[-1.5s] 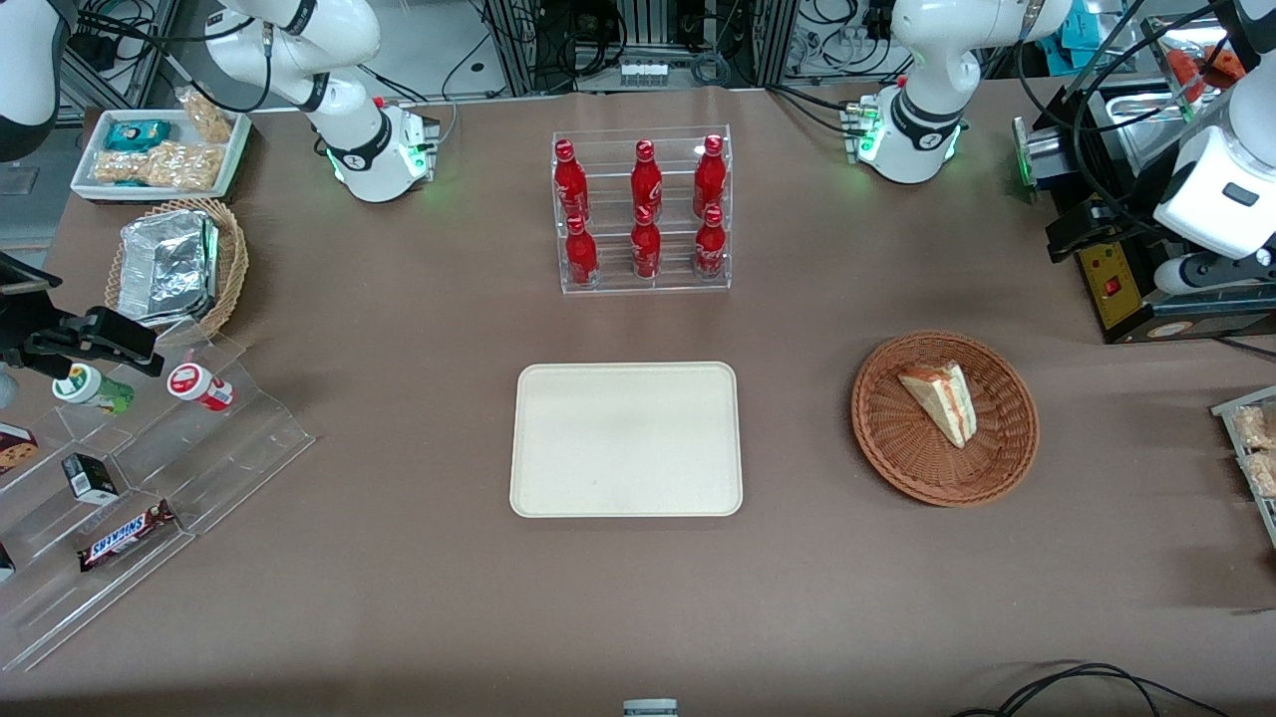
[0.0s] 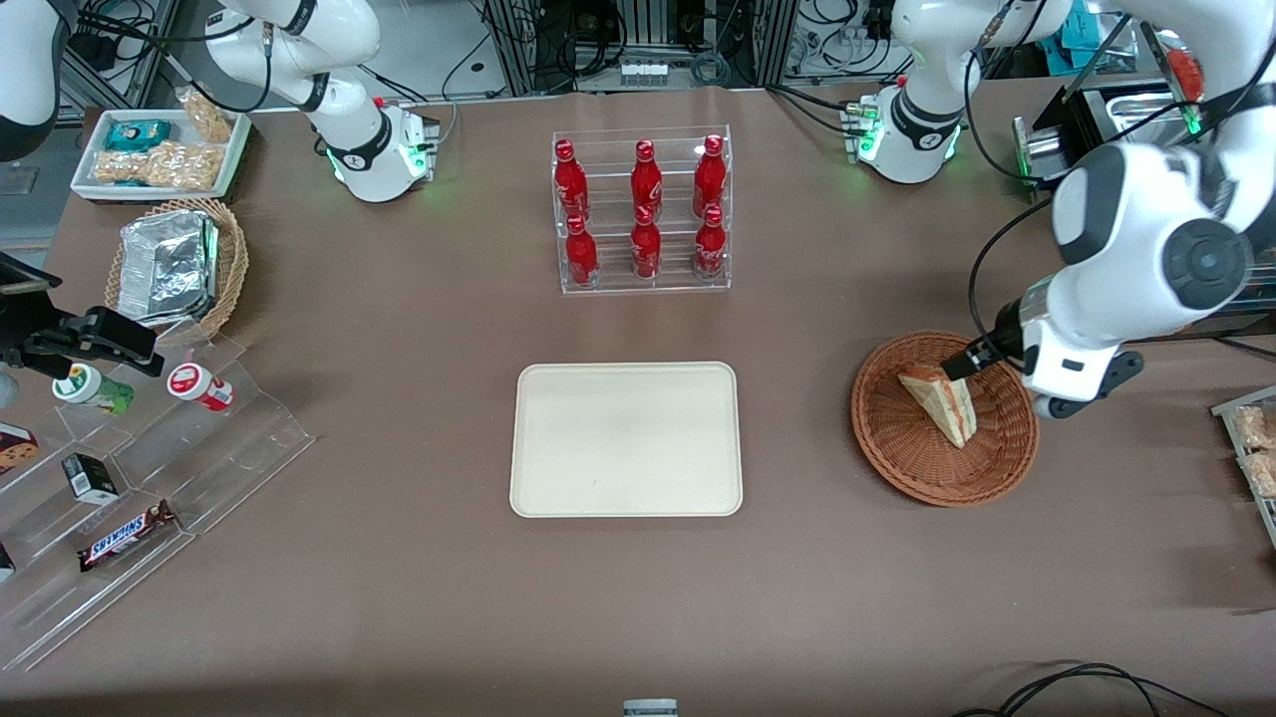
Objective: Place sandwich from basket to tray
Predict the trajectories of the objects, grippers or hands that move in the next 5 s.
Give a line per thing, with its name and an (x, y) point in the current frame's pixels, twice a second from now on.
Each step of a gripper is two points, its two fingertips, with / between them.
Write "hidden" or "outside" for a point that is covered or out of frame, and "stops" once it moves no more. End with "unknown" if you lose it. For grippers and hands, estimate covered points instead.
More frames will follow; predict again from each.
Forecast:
wedge sandwich: (943, 400) (943, 400) (943, 400) (943, 401) (941, 404) (939, 406) (879, 393) (819, 380) hidden (650, 408) (647, 412)
gripper: (948, 367)/(999, 335) (943, 376)/(990, 343) (935, 403)/(973, 365) (933, 411)/(969, 373) (921, 416)/(953, 379) (930, 409)/(948, 389) (950, 388)/(958, 381) (811, 355)/(820, 352) (686, 361)/(697, 359) (649, 395)/(663, 393) (636, 403)/(664, 399)

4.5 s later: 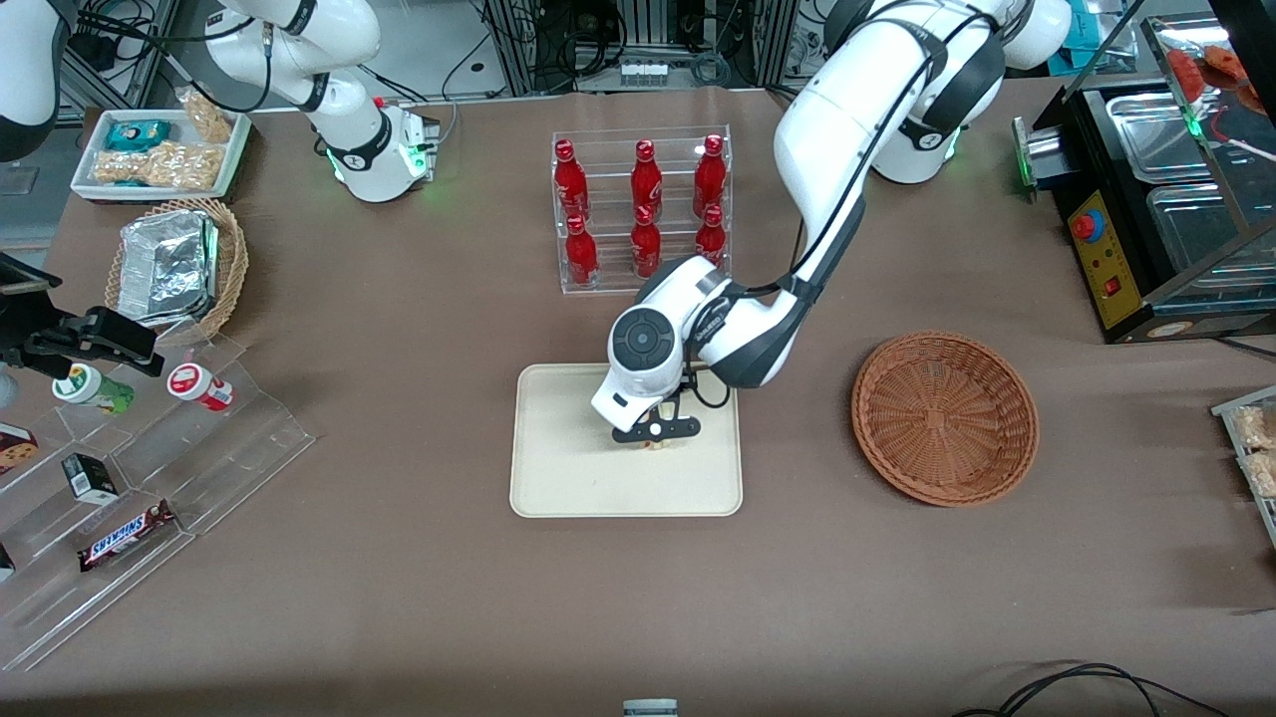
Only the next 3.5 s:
gripper: (649, 395)/(663, 393) (636, 403)/(664, 399) (631, 400)/(684, 389) (739, 349)/(805, 340) (929, 256)/(1004, 252) (1027, 220)/(1103, 207) (1070, 212)/(1157, 206) (1076, 205)/(1166, 201)

